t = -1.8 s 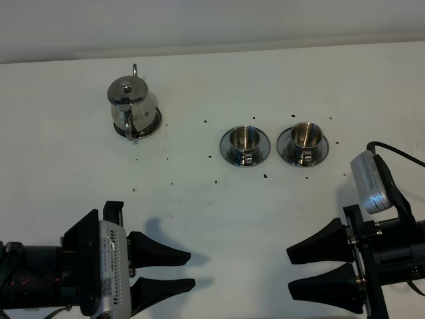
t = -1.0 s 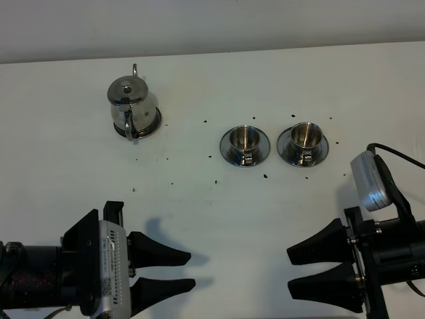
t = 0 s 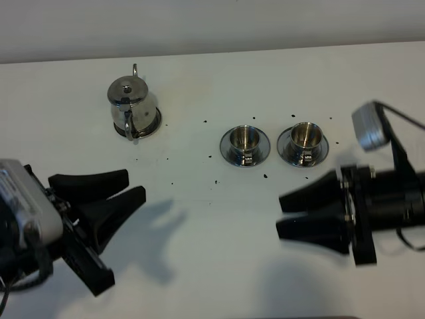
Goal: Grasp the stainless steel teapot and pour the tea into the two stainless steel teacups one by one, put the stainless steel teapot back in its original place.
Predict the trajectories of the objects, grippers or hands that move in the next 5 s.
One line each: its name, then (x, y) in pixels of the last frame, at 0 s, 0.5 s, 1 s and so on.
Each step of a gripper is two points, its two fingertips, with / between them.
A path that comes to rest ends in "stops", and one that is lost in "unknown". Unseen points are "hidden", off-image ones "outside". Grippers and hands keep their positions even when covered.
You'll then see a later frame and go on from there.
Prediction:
left gripper: (127, 175)/(144, 192) (80, 119)/(102, 129) (89, 87)/(111, 93) (73, 67)/(96, 72) (19, 77)/(40, 81) (34, 76)/(54, 78) (90, 72)/(110, 73) (200, 138)/(206, 146) (148, 151)/(162, 156) (97, 163)/(118, 165) (82, 172)/(106, 173)
right gripper: (280, 203)/(277, 229) (322, 144)/(307, 171) outside outside outside outside outside outside outside outside outside

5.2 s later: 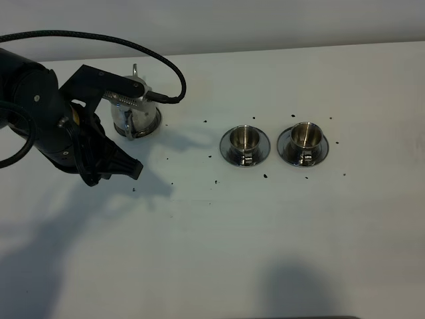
left gripper: (85, 174)/(108, 176) (89, 170)/(112, 170) (89, 163)/(111, 163) (90, 156)/(111, 156) (93, 152)/(112, 152) (102, 159)/(121, 159) (102, 162)/(121, 162) (85, 136)/(105, 135) (96, 118)/(117, 117) (100, 125)/(124, 125) (104, 125)/(128, 124)

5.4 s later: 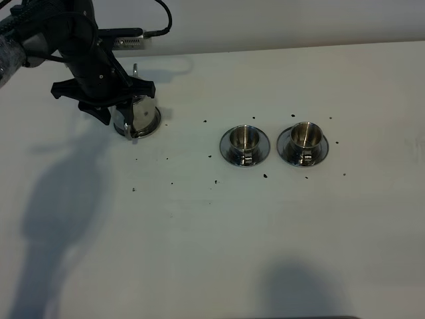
left gripper: (108, 124)/(130, 124) (114, 126)/(136, 125) (117, 125)/(139, 123) (118, 126)/(140, 124) (118, 126)/(140, 124) (117, 125)/(139, 123) (120, 128)/(141, 125) (122, 128)/(143, 124) (123, 127)/(143, 124) stops

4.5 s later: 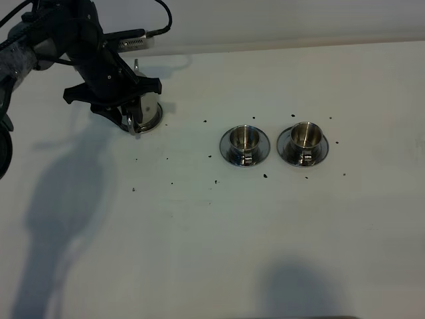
stainless steel teapot: (135, 100) (135, 100) (134, 98) (134, 98) (134, 98) (142, 95) (160, 89) (177, 83) (202, 79) (224, 73) (227, 72)
left gripper: (122, 126)/(141, 123) (124, 125)/(141, 122) (125, 122)/(137, 121) (126, 120)/(135, 121) (125, 121)/(135, 121) (130, 118)/(140, 118) (142, 112)/(151, 112) (154, 107)/(163, 106) (173, 99)/(181, 100) (195, 89)/(201, 93) (196, 82)/(201, 88)

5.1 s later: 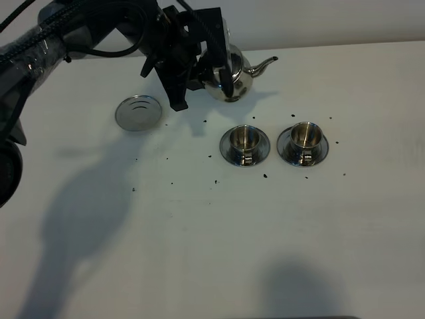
stainless steel teapot: (227, 72) (236, 78) (246, 78) (253, 78) (258, 80) (262, 79) (265, 83) (273, 86) (274, 86) (277, 87) (280, 86)
left gripper: (196, 81)/(201, 87) (206, 79)/(208, 85) (217, 73)/(218, 80) (226, 69)/(226, 76) (232, 69)/(231, 75) (237, 67)/(235, 74) (241, 69)/(239, 75) (251, 70)/(247, 76) (252, 70)/(249, 76) (257, 70)/(253, 76) (261, 69)/(257, 74)

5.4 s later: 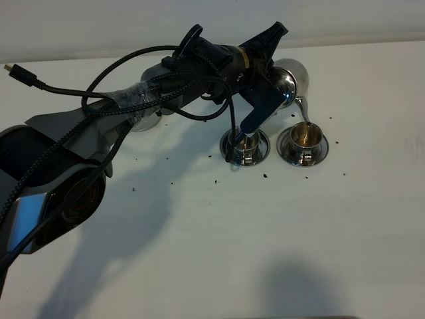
stainless steel teapot: (284, 84) (289, 75) (287, 78) (286, 80) (286, 79) (288, 77) (289, 80) (287, 83) (282, 74) (277, 64) (271, 63)
left gripper: (266, 66)/(262, 72) (271, 59)/(267, 63) (270, 61)/(266, 65) (270, 62)/(265, 66) (271, 61)/(267, 65) (272, 59)/(268, 63) (273, 62)/(269, 66) (268, 66)/(264, 71) (261, 60)/(257, 65) (252, 56)/(250, 63) (242, 61)/(243, 68)

